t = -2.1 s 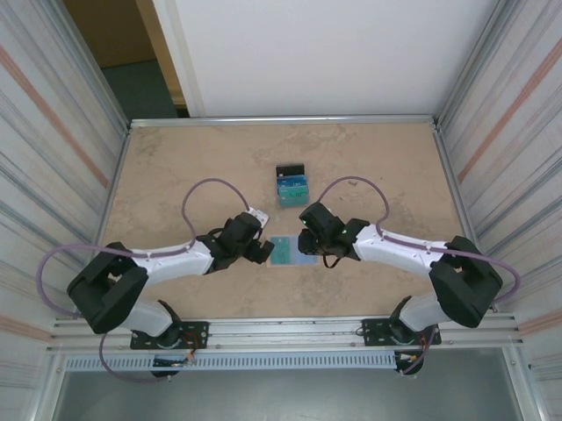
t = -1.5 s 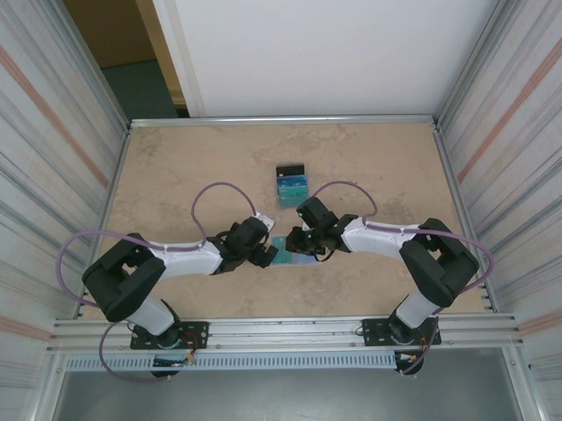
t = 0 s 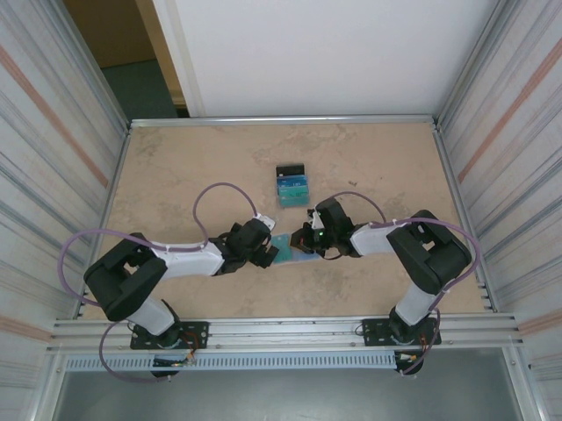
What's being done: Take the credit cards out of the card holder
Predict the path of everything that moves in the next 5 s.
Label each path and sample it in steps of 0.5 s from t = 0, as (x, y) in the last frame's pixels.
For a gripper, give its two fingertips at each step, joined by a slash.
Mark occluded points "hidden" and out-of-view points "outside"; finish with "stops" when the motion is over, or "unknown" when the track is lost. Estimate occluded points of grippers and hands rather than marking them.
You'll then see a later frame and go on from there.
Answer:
teal credit card: (282, 248) (286, 248) (289, 247) (292, 246) (295, 246) (296, 246) (296, 246) (304, 238) (294, 238) (288, 243) (288, 238)
robot's left gripper: (247, 230)/(272, 246) (247, 230)/(272, 246) (247, 229)/(272, 246) (254, 219)/(280, 237) (260, 225)/(284, 245) (261, 225)/(285, 245) (261, 225)/(285, 245) (259, 225)/(282, 244) (263, 205)/(276, 220) (280, 233)/(283, 244) (284, 243)/(284, 243)
robot's right gripper: (289, 242)/(289, 242) (294, 241)/(294, 241) (301, 240)/(301, 240) (302, 240)/(302, 240) (302, 240)/(303, 240) (305, 240)/(305, 240) (295, 244)/(296, 244) (304, 237)/(305, 237) (296, 237)/(296, 237) (288, 241)/(288, 241) (287, 243)/(292, 237)

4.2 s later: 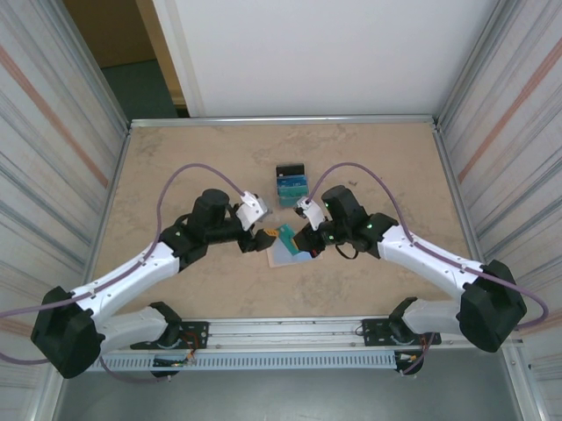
teal credit card: (289, 239) (287, 245) (289, 234) (290, 223) (291, 225) (291, 230) (290, 229) (292, 207) (294, 190) stops
robot's left gripper: (270, 213)/(279, 231) (283, 242)/(283, 243) (284, 237)/(284, 237) (282, 226)/(282, 226) (286, 223)/(287, 225) (280, 208)/(287, 225) (291, 231)/(291, 231) (292, 204)/(292, 205) (298, 180)/(298, 181) (297, 182)/(297, 182) (297, 186)/(297, 186)
robot's right gripper: (292, 238)/(292, 238) (289, 243)/(289, 243) (292, 236)/(300, 226) (296, 228)/(303, 219) (294, 225)/(294, 225) (297, 231)/(297, 231) (293, 238)/(293, 237) (310, 217)/(334, 204) (344, 204)/(376, 207) (361, 208)/(394, 215) (362, 210)/(395, 216)

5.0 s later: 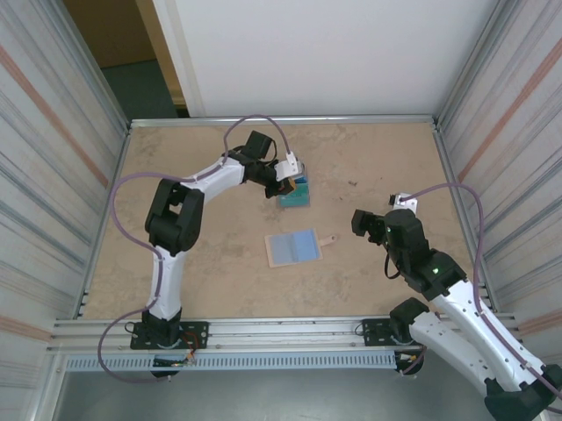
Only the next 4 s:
robot's left gripper: (297, 186)/(297, 186) (297, 186)/(298, 193) (277, 169)/(287, 197) (180, 193)/(211, 205) (169, 202)/(200, 208) (171, 196)/(203, 201) (174, 197)/(204, 201) (173, 192)/(202, 195) (173, 192)/(202, 195)
robot's right gripper: (362, 210)/(395, 216) (361, 210)/(393, 217) (366, 208)/(399, 216) (384, 199)/(417, 209) (395, 200)/(426, 212) (396, 193)/(426, 204) (388, 193)/(419, 201) (376, 197)/(405, 201) (379, 190)/(408, 194)

